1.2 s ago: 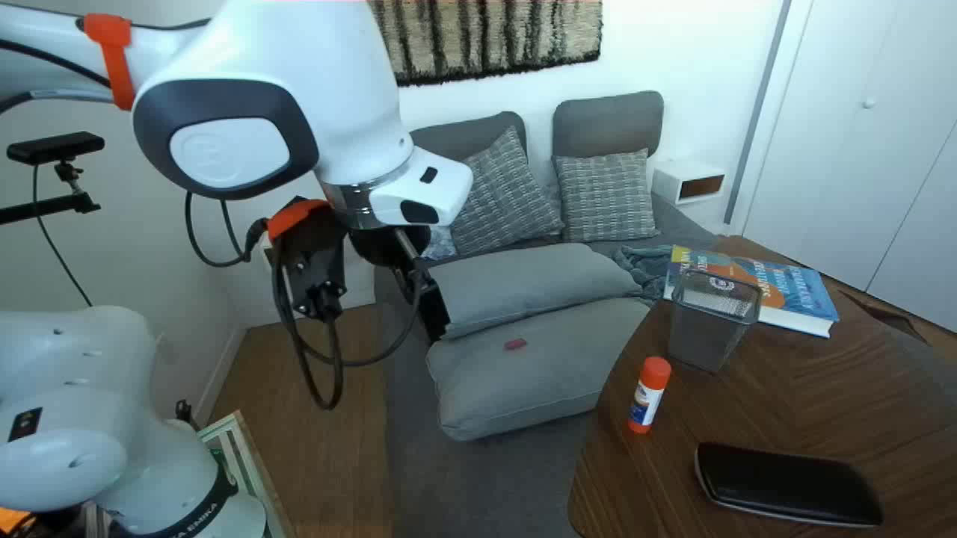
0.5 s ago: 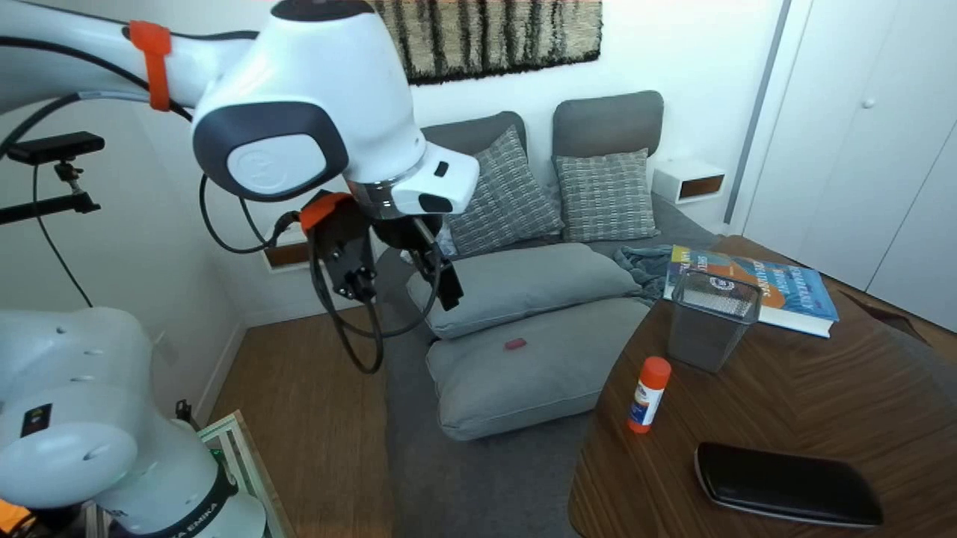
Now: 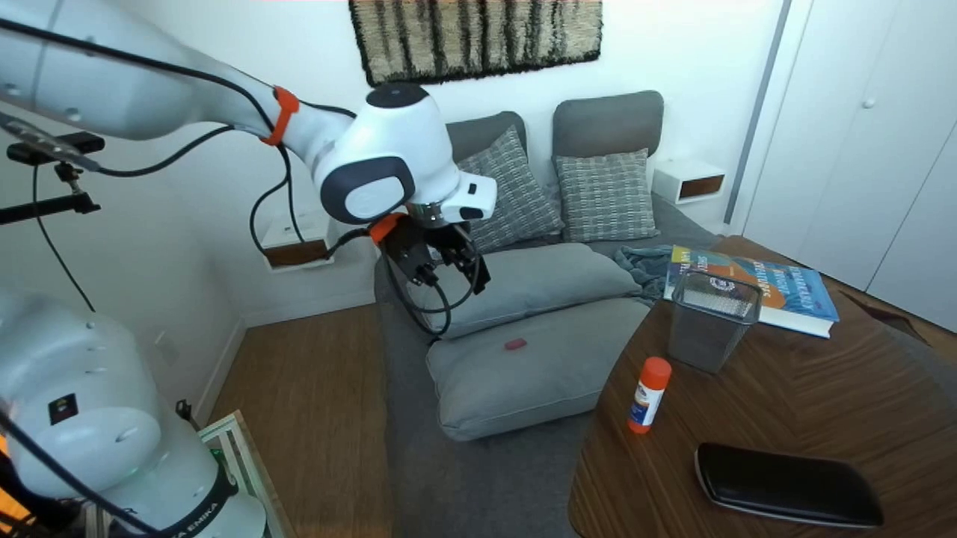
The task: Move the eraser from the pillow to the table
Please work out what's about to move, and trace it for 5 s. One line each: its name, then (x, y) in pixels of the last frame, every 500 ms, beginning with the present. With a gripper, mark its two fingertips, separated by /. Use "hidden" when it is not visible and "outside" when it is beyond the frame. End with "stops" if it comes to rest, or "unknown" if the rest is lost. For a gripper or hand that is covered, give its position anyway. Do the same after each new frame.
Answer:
pink eraser: (514, 344) (514, 344) (514, 344) (514, 344) (514, 344) (514, 344) (516, 341) (531, 328) (560, 303) (577, 286) (609, 264)
gripper: (479, 291)/(452, 265) (506, 295)/(481, 272) (501, 297)/(477, 273) (520, 333)/(502, 312) (520, 342)/(504, 324) (523, 351)/(508, 335) (524, 348)/(513, 337) (529, 332)/(525, 328) (561, 301)/(557, 297) (593, 285)/(589, 280) (624, 263)/(622, 256)

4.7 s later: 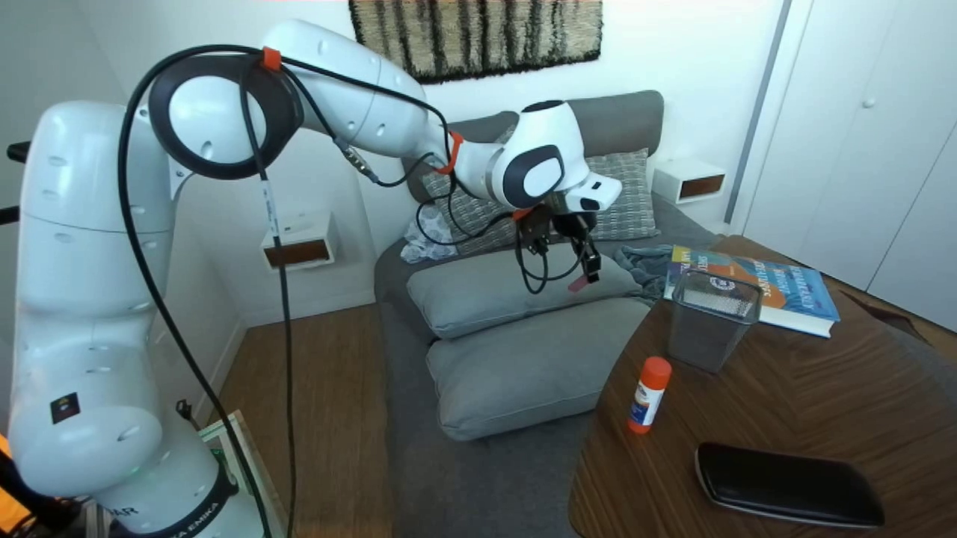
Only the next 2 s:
pink eraser: (580, 282) (624, 254) (655, 242) (690, 261) (700, 271)
gripper: (594, 282)/(591, 276) (641, 252)/(640, 244) (673, 239)/(673, 230) (704, 255)/(708, 244) (710, 261)/(719, 245)

